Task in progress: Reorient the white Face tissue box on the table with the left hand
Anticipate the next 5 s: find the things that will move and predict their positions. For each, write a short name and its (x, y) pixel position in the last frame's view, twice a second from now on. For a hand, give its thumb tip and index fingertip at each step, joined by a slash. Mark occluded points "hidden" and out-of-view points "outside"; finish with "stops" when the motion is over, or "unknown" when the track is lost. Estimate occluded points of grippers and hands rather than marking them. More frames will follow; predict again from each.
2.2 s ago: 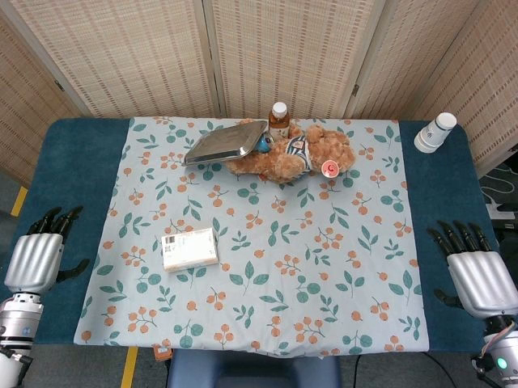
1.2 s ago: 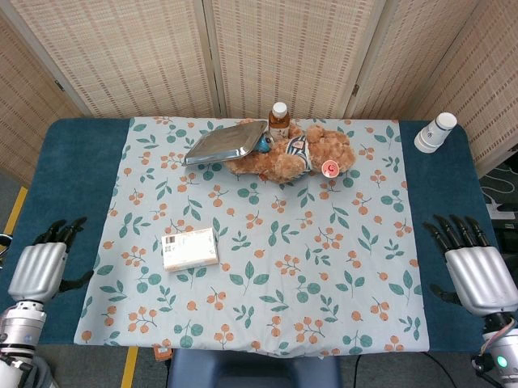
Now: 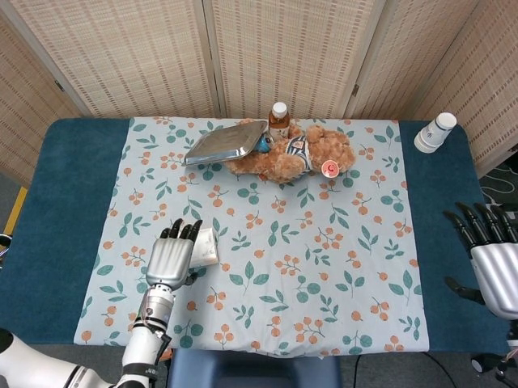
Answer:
white Face tissue box: (189, 249) (189, 249) (189, 249) (189, 249) (189, 252) (204, 236) (215, 216) (204, 219) (201, 227) (197, 229) (193, 230)
left robot hand: (197, 274)/(201, 221) (196, 271)/(202, 223) (200, 268)/(209, 222) (201, 266)/(210, 220) (200, 268)/(207, 227) (215, 252)/(211, 213) (226, 231)/(207, 194) (213, 230)/(189, 197) (209, 237)/(187, 205) (206, 240)/(182, 203) (203, 243)/(175, 201)
right robot hand: (446, 279)/(444, 212) (451, 276)/(451, 209) (454, 275)/(457, 207) (454, 275)/(458, 208) (453, 276)/(456, 209) (452, 276)/(454, 210) (449, 277)/(450, 212) (445, 279)/(445, 215) (443, 280)/(441, 216) stops

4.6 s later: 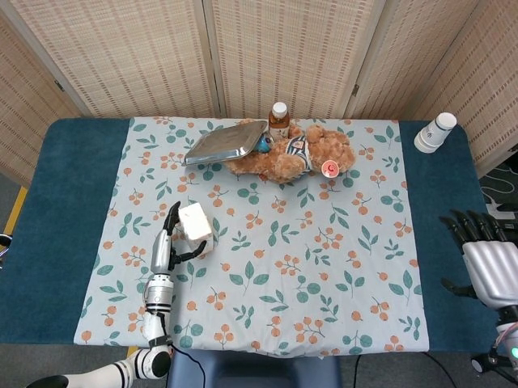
left robot hand: (206, 241)/(180, 202) (202, 243)/(173, 200) (195, 243)/(166, 196) (196, 238)/(177, 182) (193, 255)/(193, 196) (197, 260)/(205, 199) (199, 254)/(206, 195) (199, 247)/(204, 191) (193, 247)/(197, 192) (189, 247)/(192, 196) (191, 243)/(192, 198)
right robot hand: (442, 280)/(439, 217) (440, 281)/(438, 218) (430, 280)/(425, 219) (430, 282)/(425, 219) (433, 281)/(429, 218) (437, 280)/(434, 216) (440, 278)/(439, 214) stops

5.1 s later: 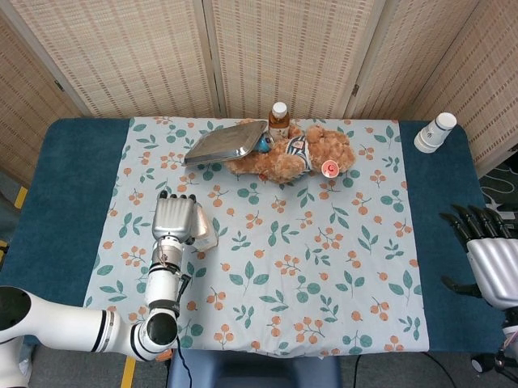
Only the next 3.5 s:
white Face tissue box: (196, 226) (218, 189) (194, 198) (202, 219) (200, 224) (200, 226) (196, 229) (196, 229)
left robot hand: (193, 242)/(193, 196) (210, 208)/(197, 166) (185, 219)/(165, 188) (193, 238)/(176, 207) (191, 241)/(176, 211) (189, 245)/(170, 209) (189, 244)/(163, 201) (160, 216)/(135, 170)

